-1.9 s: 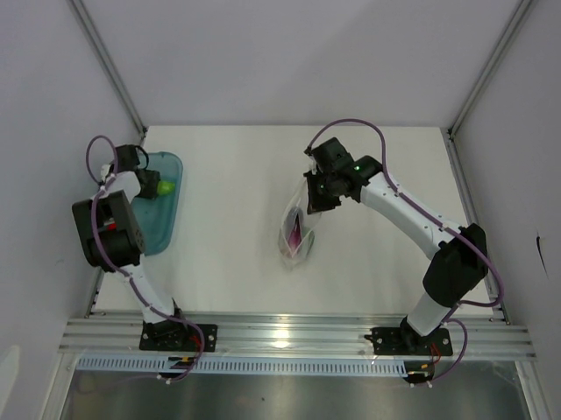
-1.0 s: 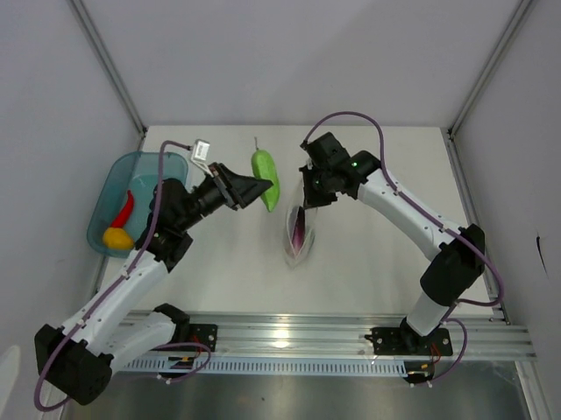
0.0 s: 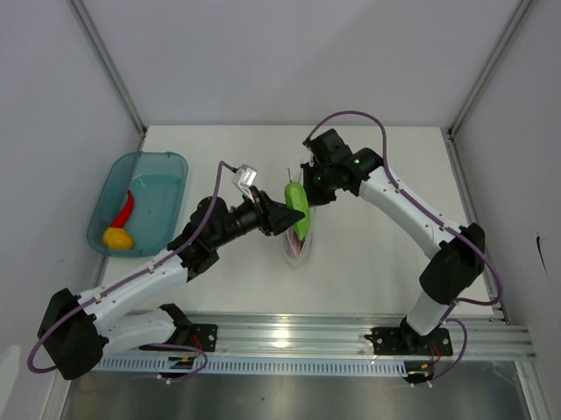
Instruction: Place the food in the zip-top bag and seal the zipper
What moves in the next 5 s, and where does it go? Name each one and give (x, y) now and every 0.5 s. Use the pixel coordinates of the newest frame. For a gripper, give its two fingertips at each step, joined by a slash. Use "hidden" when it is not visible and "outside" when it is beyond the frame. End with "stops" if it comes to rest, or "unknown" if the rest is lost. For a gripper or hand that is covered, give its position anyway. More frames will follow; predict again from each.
clear zip-top bag: (299, 223) (302, 220) (306, 214) (310, 208) (312, 219) (314, 232) (313, 233) (312, 235) stops
long light green pepper: (297, 209) (292, 221) (297, 226) (307, 230) (311, 241) (314, 254) (315, 255) (316, 258) stops
purple eggplant: (296, 233) (300, 228) (303, 219) (305, 209) (305, 217) (304, 227) (303, 228) (301, 231) (301, 233) stops
robot's left gripper: (296, 209)/(303, 213) (284, 227)/(293, 229) (285, 215)/(300, 223) (250, 204)/(269, 209) (225, 213)/(248, 207) (179, 211)/(195, 196) (138, 226)/(147, 202) (124, 235)/(131, 210) (116, 243)/(124, 219) (109, 247)/(119, 225) (105, 249)/(118, 228)
robot's right gripper: (301, 206)/(301, 206) (299, 202)/(299, 202) (296, 205)/(296, 205) (311, 191)/(311, 191) (306, 219)/(306, 219) (305, 215)/(305, 215) (303, 216)/(303, 216) (298, 221)/(298, 221) (295, 224)/(295, 224) stops

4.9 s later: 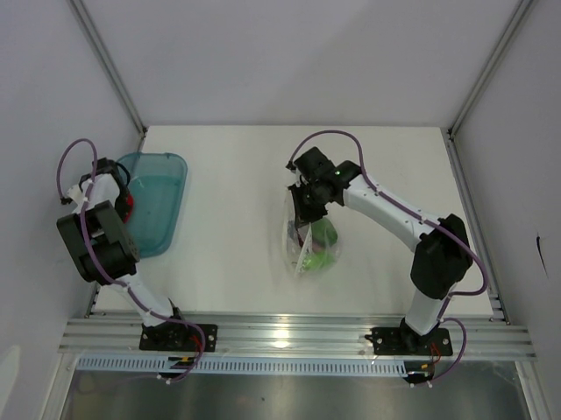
teal plastic tray: (137, 206) (134, 209) (132, 211) (130, 213) (129, 214) (129, 214) (128, 218) stops
yellow round fruit: hidden hidden hidden hidden (110, 251) (110, 251) hidden hidden hidden (119, 217) (220, 188)
red chili pepper: (124, 212) (121, 215) hidden hidden hidden (117, 221) hidden hidden (115, 221) hidden (115, 221)
robot's left gripper: (105, 248)/(117, 227) (101, 252)/(115, 233) (103, 256)/(121, 238) (103, 254)/(116, 242) (103, 254)/(114, 243) (100, 224)/(102, 222) (107, 263)/(123, 249) (102, 265)/(121, 252) (99, 261)/(117, 250) (103, 241)/(119, 226) (219, 171)/(234, 169)

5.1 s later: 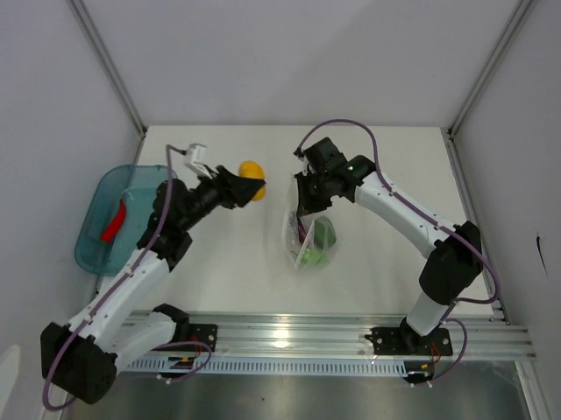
clear zip-top bag: (309, 230) (308, 227) (306, 215) (289, 210) (295, 217) (295, 214) (299, 217) (297, 223) (321, 219) (306, 220) (313, 227)
long light green pepper: (312, 256) (309, 253) (307, 244) (296, 237) (295, 250) (295, 245) (305, 248) (288, 255) (324, 248) (304, 252) (317, 256)
yellow round fruit: (252, 179) (290, 199) (304, 223) (301, 227) (292, 230) (299, 227) (305, 232) (304, 227) (321, 224) (306, 229) (316, 233)
purple eggplant: (302, 230) (302, 230) hidden hidden (285, 211) (282, 208) (289, 212) (280, 232) (310, 210) (302, 212) (309, 217)
dark green bell pepper: (323, 234) (318, 232) (316, 228) hidden (307, 232) (305, 226) (307, 227) (295, 244) (332, 227) hidden (325, 243)
robot's left gripper: (250, 179)/(263, 180) (291, 198)/(300, 204) (303, 218)/(314, 224) (297, 224)/(313, 229) (257, 202)/(285, 210) (265, 216)/(284, 222) (290, 224)/(290, 224) (299, 205)/(299, 205) (288, 221)/(292, 223) (233, 185)/(262, 182) (148, 206)/(171, 184)
robot's right gripper: (298, 214)/(298, 214) (298, 212)/(298, 212) (299, 202)/(299, 202) (286, 197)/(286, 197) (294, 201)/(294, 201) (296, 201)/(296, 201) (299, 202)/(299, 202) (312, 208)/(312, 208) (321, 206)/(321, 206) (322, 207)/(322, 207) (319, 212)/(319, 212)

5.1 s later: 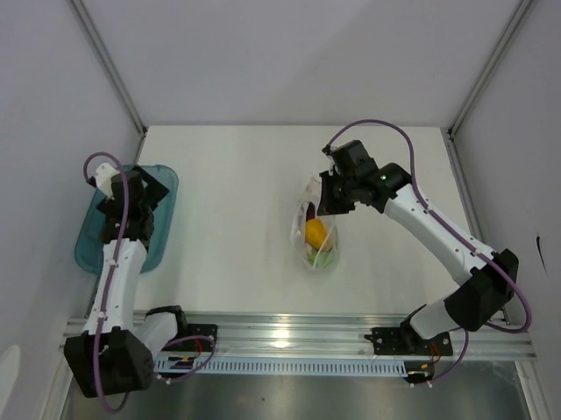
yellow round fruit: (317, 234) (312, 237) (311, 242) (312, 244) (312, 244) (311, 246) (310, 243) (309, 239) stops
red chili pepper: hidden hidden hidden hidden hidden (118, 224) (169, 221) (239, 213) (291, 220) (296, 220) (299, 224)
purple eggplant: (310, 218) (302, 220) (297, 224) (295, 228) (295, 228) (295, 228) (297, 226) (300, 222) hidden hidden hidden
robot's left gripper: (134, 210)/(156, 186) (103, 226)/(128, 207) (101, 215)/(127, 203) (110, 222)/(136, 212) (108, 226)/(132, 216) (117, 229)/(130, 223) (122, 223)/(127, 220) (219, 163)/(223, 163) (297, 223)/(299, 225) (298, 229)/(301, 228) (298, 219)/(306, 215)
robot's right gripper: (318, 213)/(318, 213) (309, 216)/(309, 216) (307, 224)/(307, 224) (308, 227)/(308, 227) (307, 228)/(307, 228) (306, 229)/(306, 229) (304, 231)/(304, 231) (308, 221)/(308, 221) (306, 217)/(306, 217) stops

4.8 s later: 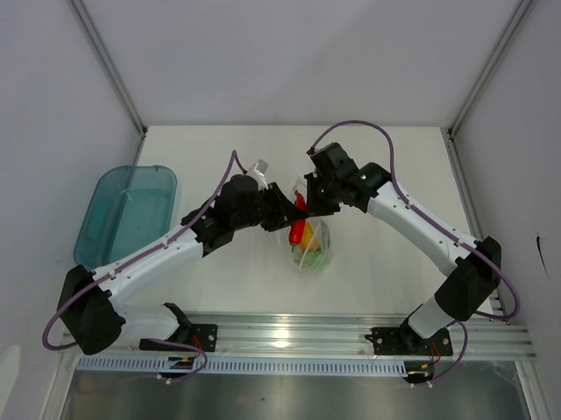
clear zip-top bag: (308, 230) (313, 233) (307, 232) (303, 222) (303, 224) (303, 221) (304, 221) (303, 217) (302, 217) (304, 252) (297, 270)
long light green pepper: (314, 259) (315, 260) (310, 262) (309, 253) (307, 254) (304, 252) (305, 252) (306, 249) (307, 249) (305, 275) (291, 295)
yellow round fruit: (308, 237) (311, 239) (307, 239) (305, 229) (303, 230) (302, 230) (302, 229) (302, 229) hidden (303, 253) (297, 264)
red chili pepper: (298, 219) (300, 232) (296, 236) (296, 228) (297, 230) (295, 226) (296, 225) (298, 227) (304, 231) (303, 247) (297, 264)
purple eggplant: hidden hidden (301, 217) (302, 208) (301, 210) (300, 207) (300, 207) (297, 202) (295, 202) (306, 237) (302, 253)
dark green bell pepper: (320, 237) (326, 239) (319, 242) (317, 233) (314, 234) (313, 234) (314, 233) (312, 231) hidden (312, 265) (306, 280)
robot's left gripper: (302, 218)/(306, 216) (287, 222)/(313, 217) (266, 204)/(287, 225) (271, 231)/(292, 250) (290, 244)/(313, 264) (281, 244)/(309, 260) (279, 241)/(308, 255) (292, 237)/(321, 252) (302, 238)/(317, 245) (300, 241)/(300, 241) (289, 260)/(289, 260)
robot's right gripper: (305, 215)/(305, 215) (311, 215)/(311, 215) (308, 216)/(308, 216) (309, 205)/(309, 205) (308, 209)/(308, 209) (306, 206)/(306, 206) (306, 207)/(306, 207) (305, 205)/(305, 205) (305, 205)/(305, 205) (298, 205)/(318, 211) (310, 200)/(337, 194)

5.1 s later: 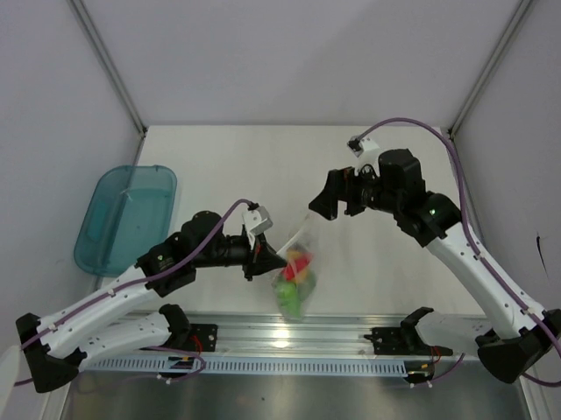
clear zip-top bag: (295, 272) (282, 281) (278, 282) (276, 283) (276, 281) (279, 273) (302, 271) (288, 276) (288, 277) (295, 282) (292, 281)
long light green pepper: (288, 297) (268, 310) (261, 316) (258, 319) (260, 317) (268, 307) (296, 290) (276, 297) (279, 297) (286, 299) (287, 297)
yellow round fruit: (295, 266) (283, 276) (279, 280) (278, 282) (278, 279) (282, 271) (304, 267) (288, 275) (290, 278) (294, 281) (295, 281)
red chili pepper: (296, 267) (282, 279) (280, 282) (279, 282) (279, 281) (285, 281) (310, 284) (275, 287) (277, 289) (280, 291) (282, 293)
purple eggplant: (301, 255) (290, 265) (289, 268) (288, 269) (290, 265) (300, 256) (316, 256) (320, 268) (322, 272) (327, 277) (328, 274)
dark green bell pepper: (304, 283) (288, 297) (284, 304) (284, 307) (284, 304) (284, 296) hidden (307, 288) (309, 292) (315, 296) (316, 295)
robot's left gripper: (286, 262)/(286, 262) (275, 271)/(275, 271) (268, 272)/(268, 272) (265, 271)/(265, 271) (267, 271)/(267, 271) (265, 244)/(267, 265) (263, 222)/(277, 249) (295, 219)/(308, 252) (302, 221)/(306, 244) (312, 235)/(313, 252) (312, 243)/(312, 244)
robot's right gripper: (310, 206)/(334, 197) (311, 225)/(322, 206) (311, 231)/(314, 211) (309, 234)/(306, 214) (298, 232)/(295, 221) (301, 227)/(301, 227) (306, 241)/(306, 241) (305, 251)/(305, 251) (308, 257)/(308, 257) stops

